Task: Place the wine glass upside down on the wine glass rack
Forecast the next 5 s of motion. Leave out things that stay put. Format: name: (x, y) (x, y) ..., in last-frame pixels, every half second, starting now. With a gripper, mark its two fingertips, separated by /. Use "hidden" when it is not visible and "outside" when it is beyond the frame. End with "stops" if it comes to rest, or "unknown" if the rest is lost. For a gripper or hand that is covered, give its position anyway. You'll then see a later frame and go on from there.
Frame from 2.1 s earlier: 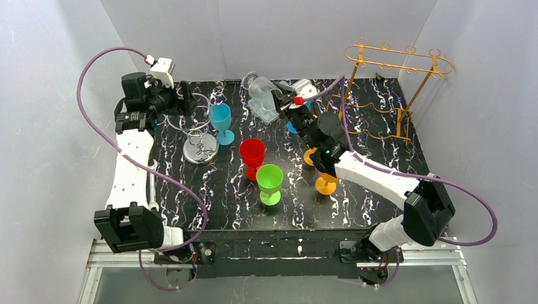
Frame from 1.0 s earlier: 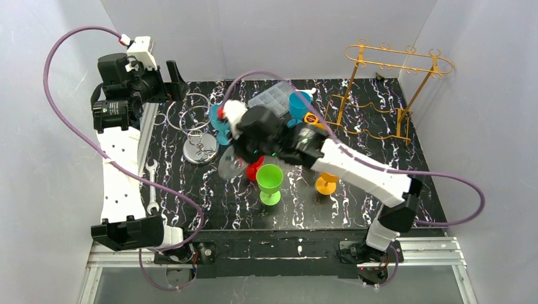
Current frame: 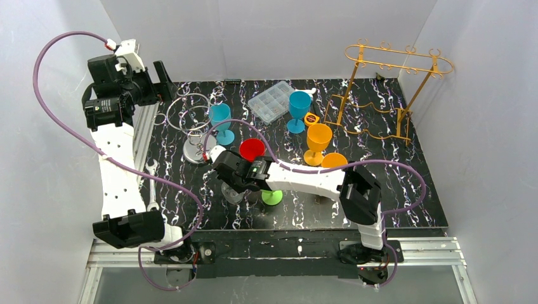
clear wine glass: (233, 190) (236, 191) hidden hidden hidden hidden hidden (219, 177) (217, 203) (212, 210) (212, 211)
robot's right gripper: (235, 184)/(237, 181) (237, 184)/(242, 178) (221, 183)/(232, 170) (224, 198)/(233, 186) (224, 203)/(229, 196) (224, 197)/(225, 196) (228, 196)/(229, 195) (216, 180)/(217, 180) (219, 207)/(220, 207) (215, 206)/(215, 206) (214, 202)/(214, 202)

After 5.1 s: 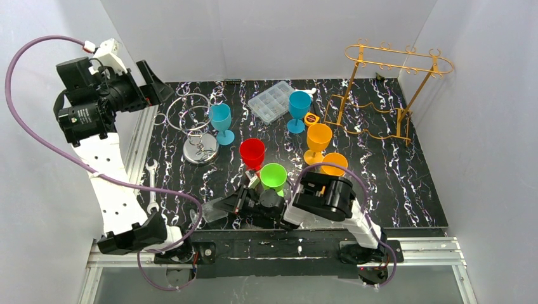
clear wine glass: (213, 211) (210, 181) (216, 149) (236, 115) (239, 99) (241, 94) (242, 93) (242, 93) (245, 93) (239, 86) (230, 78)
silver wire glass rack: (194, 130) (194, 130) (194, 130) (194, 130) (194, 130) (194, 130) (194, 130) (194, 130) (196, 132) (197, 123) (198, 112)
robot's left gripper: (148, 96)/(172, 90) (158, 113)/(181, 110) (171, 106)/(190, 107) (181, 100)/(197, 103) (173, 96)/(194, 100) (183, 104)/(195, 105) (189, 109)/(195, 111) (187, 96)/(195, 98) (192, 105)/(193, 105) (193, 105)/(193, 105) (186, 78)/(186, 78)
robot's right gripper: (214, 204)/(214, 204) (219, 188)/(220, 188) (212, 164)/(213, 164) (237, 132)/(237, 131) (250, 108)/(250, 108) (248, 98)/(248, 98) (249, 93)/(249, 93) (252, 91)/(252, 91) (252, 91)/(252, 91) (254, 89)/(254, 89) (249, 75)/(250, 74)

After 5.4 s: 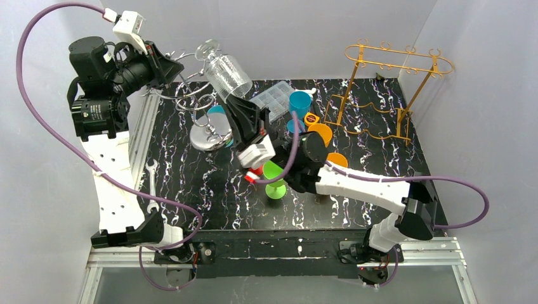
clear wine glass: (224, 72) (224, 83) (249, 79) (251, 84) (243, 97) (236, 103) (230, 106) (225, 109) (214, 110) (206, 110) (216, 104)
robot's left gripper: (182, 65)/(182, 65) (183, 62)/(183, 62) (189, 60)/(189, 60) (195, 62)/(195, 62) (195, 61)/(195, 62) (195, 62)/(195, 62) (195, 61)/(195, 61) (195, 60)/(195, 60) (192, 58)/(193, 58) (190, 56)/(190, 56) (188, 53)/(188, 53)
robot's right gripper: (218, 94)/(220, 93) (221, 100)/(222, 99) (246, 90)/(246, 90) (251, 94)/(252, 94) (235, 113)/(236, 113) (227, 116)/(228, 116) (228, 117)/(228, 117) (218, 120)/(219, 120) (206, 122)/(207, 122) (206, 124)/(207, 125) (212, 133)/(212, 132)

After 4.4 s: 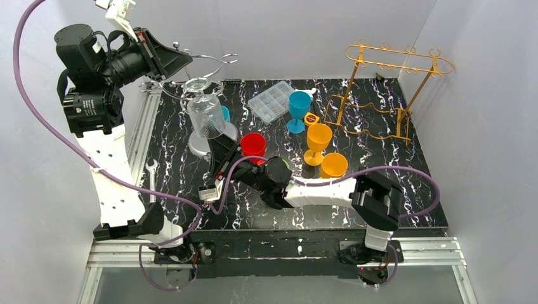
clear wine glass: (204, 112) (216, 104) (212, 103) (219, 96) (223, 91) (214, 92) (205, 104) (208, 114) (212, 121) (213, 127) (215, 134)
silver wire glass rack: (198, 106) (201, 105) (198, 103) (196, 104) (196, 117) (198, 135) (200, 149) (201, 158) (201, 163) (201, 167) (202, 170)
robot's left gripper: (191, 56)/(191, 56) (190, 55)/(190, 55) (186, 52)/(187, 52) (183, 58)/(184, 58) (183, 77)/(183, 77) (189, 96)/(189, 96) (193, 112)/(194, 112) (199, 127)/(199, 128) (201, 131)/(201, 131) (202, 139)/(202, 139) (202, 145)/(202, 145)
robot's right gripper: (205, 125)/(206, 125) (208, 128)/(209, 128) (211, 143)/(211, 141) (209, 168)/(214, 161) (214, 148)/(228, 137) (227, 130)/(246, 116) (236, 120)/(257, 105) (238, 119)/(258, 104) (240, 118)/(259, 103) (241, 118)/(259, 103) (249, 113)/(268, 97)

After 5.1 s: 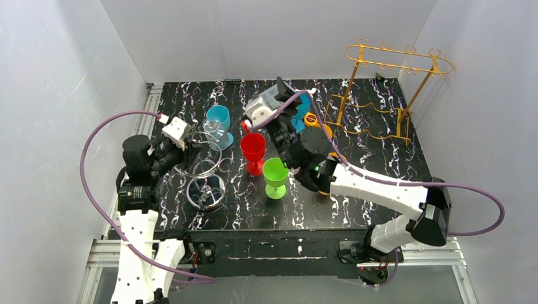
clear wine glass: (215, 135) (211, 135) (211, 135) (211, 135) (211, 135) (211, 135) (211, 135) (212, 134) (214, 130) (217, 126) (222, 120)
silver wire glass rack: (202, 171) (202, 172) (202, 172) (202, 172) (202, 172) (202, 172) (202, 172) (202, 171) (201, 170) (204, 166) (208, 159)
blue plastic wine glass: (219, 125) (219, 125) (219, 125) (219, 125) (219, 125) (219, 125) (219, 125) (226, 116) (240, 98) (250, 89) (256, 92)
robot's left gripper: (200, 144)/(202, 145) (190, 134)/(202, 141) (191, 131)/(202, 138) (198, 135)/(200, 136) (198, 138)/(200, 139) (198, 138)/(200, 139) (199, 138)/(201, 139) (200, 136)/(202, 137) (204, 125)/(206, 126) (211, 118)/(212, 119) (212, 112)/(214, 113)
robot's right gripper: (255, 93)/(278, 78) (244, 93)/(264, 78) (235, 92)/(252, 81) (232, 102)/(248, 93) (229, 110)/(244, 102) (229, 106)/(243, 100) (222, 104)/(235, 99) (229, 114)/(230, 114) (252, 90)/(253, 90) (267, 85)/(267, 85) (272, 86)/(272, 86)

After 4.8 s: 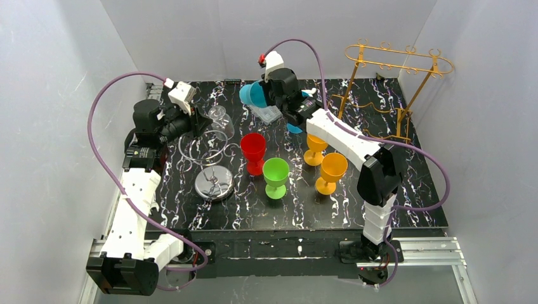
clear wine glass: (221, 123) (223, 116) (232, 104) (235, 100) stops
silver wire glass rack: (208, 161) (208, 154) (215, 139) (218, 134) stops
blue plastic wine glass: (255, 94) (260, 88) (263, 86) (266, 85) (269, 84) (273, 82) (277, 88) (263, 98) (246, 125) (229, 153) (222, 160)
robot's left gripper: (211, 118)/(212, 119) (214, 109)/(215, 109) (223, 96)/(224, 97) (227, 91)/(228, 92) (219, 91)/(226, 98) (202, 82)/(225, 101) (199, 87)/(223, 108) (218, 95)/(226, 104) (219, 91)/(219, 91) (205, 106)/(205, 107) (208, 125)/(208, 125)
robot's right gripper: (268, 88)/(268, 88) (273, 82)/(274, 82) (277, 80)/(277, 80) (282, 81)/(282, 81) (285, 77)/(285, 77) (290, 76)/(290, 76) (290, 81)/(290, 81) (274, 91)/(274, 91) (261, 98)/(263, 96) (261, 146)/(274, 121) (258, 162)/(260, 137)

